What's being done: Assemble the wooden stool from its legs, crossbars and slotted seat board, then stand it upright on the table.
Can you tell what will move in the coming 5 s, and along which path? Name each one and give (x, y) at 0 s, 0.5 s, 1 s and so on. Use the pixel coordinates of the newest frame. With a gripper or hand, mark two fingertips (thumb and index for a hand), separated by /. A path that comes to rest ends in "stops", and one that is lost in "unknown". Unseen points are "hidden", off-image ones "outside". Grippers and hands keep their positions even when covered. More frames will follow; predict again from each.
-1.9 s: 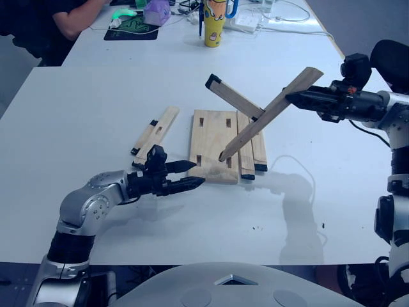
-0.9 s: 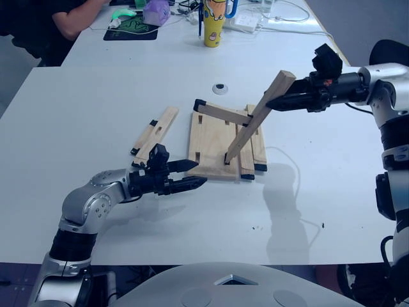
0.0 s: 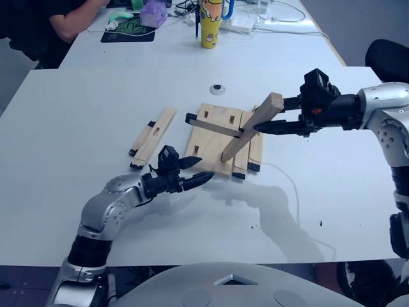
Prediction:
slotted wooden seat board: (214, 139) (212, 138) (212, 138) (208, 134) (206, 128) stops
long wooden leg: (252, 127) (247, 124) (240, 127) (236, 122) (237, 113) (238, 112) stops
short black-tipped wooden crossbar: (214, 127) (210, 123) (204, 127) (202, 123) (202, 117) stops
long wooden leg: (257, 138) (257, 138) (257, 138) (257, 138) (257, 138) (258, 138) (259, 138) (262, 135) (266, 131) stops
left gripper: (202, 159)/(214, 173) (190, 146)/(206, 158) (190, 145)/(206, 155) (188, 144)/(204, 155) (206, 141)/(219, 162) (206, 148)/(219, 167) (206, 154)/(220, 172) (206, 157)/(220, 175) (206, 158)/(220, 176) (209, 162)/(222, 181) (210, 160)/(224, 179)
right gripper: (253, 127)/(263, 106) (246, 124)/(252, 107) (236, 129)/(243, 111) (233, 121)/(237, 105) (235, 113)/(238, 97) (242, 137)/(246, 120) (248, 161)/(255, 144) (248, 160)/(259, 149) (246, 154)/(261, 150) (242, 161)/(259, 162) (241, 161)/(257, 161)

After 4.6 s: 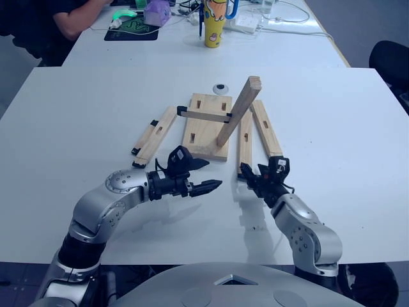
long wooden leg: (245, 145) (244, 143) (243, 141) (256, 103) (279, 41) (237, 72) (216, 115) (215, 127) (217, 132) (209, 132) (144, 115)
left gripper: (210, 162)/(222, 182) (211, 160)/(224, 178) (212, 157)/(226, 175) (208, 145)/(224, 162) (201, 127)/(221, 144) (206, 102)/(207, 115) (203, 110)/(212, 119) (202, 114)/(212, 121) (202, 116)/(210, 120) (201, 114)/(205, 119) (142, 102)/(146, 108)
right gripper: (241, 164)/(258, 164) (241, 161)/(257, 160) (241, 157)/(256, 156) (255, 124)/(269, 123) (278, 70)/(291, 71) (269, 125)/(274, 116) (254, 161)/(259, 147) (253, 169)/(257, 153) (254, 171)/(258, 155) (259, 171)/(250, 159) (227, 163)/(238, 149)

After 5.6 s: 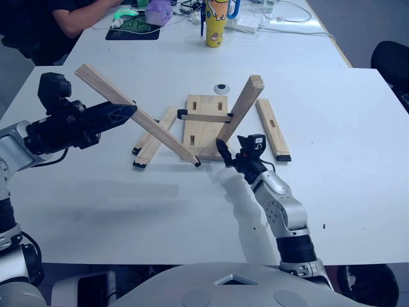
slotted wooden seat board: (206, 127) (207, 129) (208, 131) (208, 132) (208, 132) (207, 132) (209, 133) (211, 134) (213, 136) stops
long wooden leg: (241, 111) (246, 110) (251, 109) (253, 108) (252, 109) (252, 109) (253, 110) (255, 112) (257, 114) stops
short black-tipped wooden crossbar: (205, 116) (211, 119) (216, 121) (219, 123) (219, 123) (218, 123) (220, 124) (222, 125) (224, 125) stops
long wooden leg: (136, 114) (147, 116) (159, 117) (168, 118) (174, 120) (180, 123) (186, 124) (190, 124) (193, 125) stops
left gripper: (134, 102)/(137, 107) (145, 104)/(152, 112) (157, 106)/(166, 117) (166, 108)/(177, 121) (171, 111)/(182, 123) (176, 114)/(188, 127) (184, 116)/(194, 131) (189, 116)/(199, 131) (192, 116)/(201, 131) (193, 116)/(202, 130) (196, 115)/(204, 129)
right gripper: (217, 139)/(238, 136) (223, 138)/(241, 135) (228, 136)/(244, 133) (231, 135)/(245, 132) (230, 135)/(244, 132) (230, 135)/(244, 133) (231, 136)/(245, 134) (232, 138)/(246, 135) (229, 145)/(242, 141) (210, 151)/(218, 144) (209, 97)/(211, 95)
person's hand: (118, 1)/(123, 2) (118, 1)/(122, 2) (118, 1)/(122, 2) (117, 1)/(121, 2) (117, 1)/(121, 2) (117, 1)/(121, 2) (120, 1)/(124, 4) (122, 2)/(127, 7) (124, 4)/(129, 11) stops

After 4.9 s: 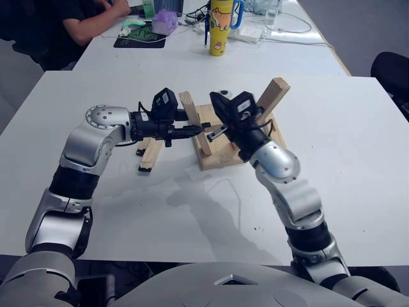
left gripper: (196, 115)/(204, 129) (197, 116)/(205, 130) (196, 115)/(204, 130) (194, 114)/(202, 129) (182, 88)/(186, 100) (167, 23)/(171, 28) outside outside (212, 54)/(215, 57) (180, 49)/(183, 51) (140, 43)/(143, 43)
right gripper: (210, 93)/(213, 91) (203, 111)/(205, 109) (209, 133)/(212, 131) (216, 155)/(218, 153) (214, 153)/(217, 151) (214, 153)/(217, 151) (213, 153)/(216, 151) (214, 154)/(216, 152) (215, 154)/(217, 152) (208, 151)/(210, 148) (200, 146)/(202, 144)
person's hand: (125, 4)/(130, 10) (124, 4)/(129, 10) (122, 4)/(127, 10) (120, 3)/(125, 9) (118, 1)/(124, 5) (119, 1)/(124, 4) outside outside (124, 4)/(129, 10) (122, 3)/(127, 7) (119, 1)/(124, 3)

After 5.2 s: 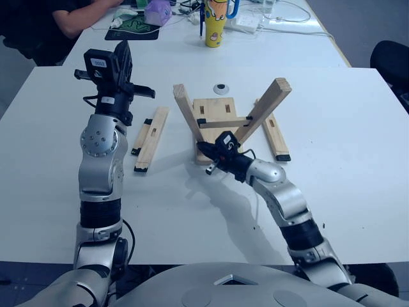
slotted wooden seat board: (216, 130) (217, 129) (218, 129) (220, 127) (220, 127) (220, 128) (220, 132) (223, 142) (226, 152) (229, 153) (219, 152)
long wooden leg: (261, 111) (258, 112) (259, 112) (260, 110) (261, 108) (258, 109) (245, 113) (218, 122) (191, 130) (191, 127) (242, 82)
short black-tipped wooden crossbar: (224, 123) (222, 119) (223, 119) (225, 117) (225, 116) (223, 117) (218, 115) (209, 111) (200, 107) (203, 107) (214, 95)
long wooden leg: (189, 115) (189, 112) (190, 112) (192, 110) (193, 109) (191, 108) (191, 105) (197, 96) (203, 88) (210, 86) (185, 93)
left gripper: (124, 40)/(127, 40) (150, 92)/(152, 92) (138, 67)/(141, 67) (159, 84)/(161, 84) (176, 98)/(178, 99) (179, 112)/(181, 113) (167, 124)/(170, 126) (156, 125)/(158, 127) (144, 126)/(146, 129) (196, 161)/(196, 164) (194, 135)/(195, 138)
right gripper: (197, 145)/(198, 142) (217, 146)/(219, 145) (318, 66)/(321, 65) (289, 91)/(292, 89) (273, 100)/(276, 98) (269, 100)/(272, 98) (259, 113)/(262, 112) (255, 114)/(257, 112) (251, 114)/(252, 113) (245, 129)/(245, 127) (238, 137)/(238, 134)

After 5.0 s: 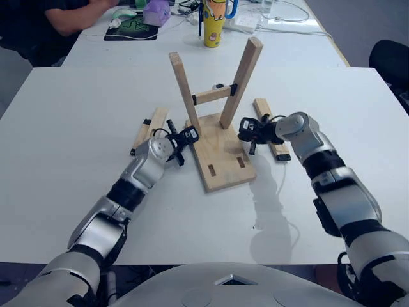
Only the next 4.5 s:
long wooden leg: (185, 93) (187, 88) (189, 85) stops
long wooden leg: (272, 129) (273, 130) (273, 130) (273, 130) (273, 130) (273, 130) (273, 130) (272, 130) (265, 142) (261, 154)
short black-tipped wooden crossbar: (141, 138) (142, 137) (142, 137) (142, 137) (142, 137) (141, 137) (141, 137) (141, 138) (137, 121) (135, 100)
left gripper: (194, 135)/(195, 138) (159, 113)/(162, 116) (133, 115)/(140, 119) (124, 138)/(137, 145) (126, 140)/(139, 146) (128, 142)/(141, 147) (129, 144)/(142, 149) (130, 144)/(142, 149) (127, 129)/(139, 133) (124, 110)/(137, 114)
right gripper: (238, 137)/(238, 134) (244, 132)/(245, 129) (246, 128)/(248, 126) (248, 126)/(250, 123) (255, 120)/(258, 118) (263, 115)/(267, 112) (272, 127)/(285, 125) (271, 142)/(288, 139) (262, 158)/(279, 155) (270, 155)/(291, 155)

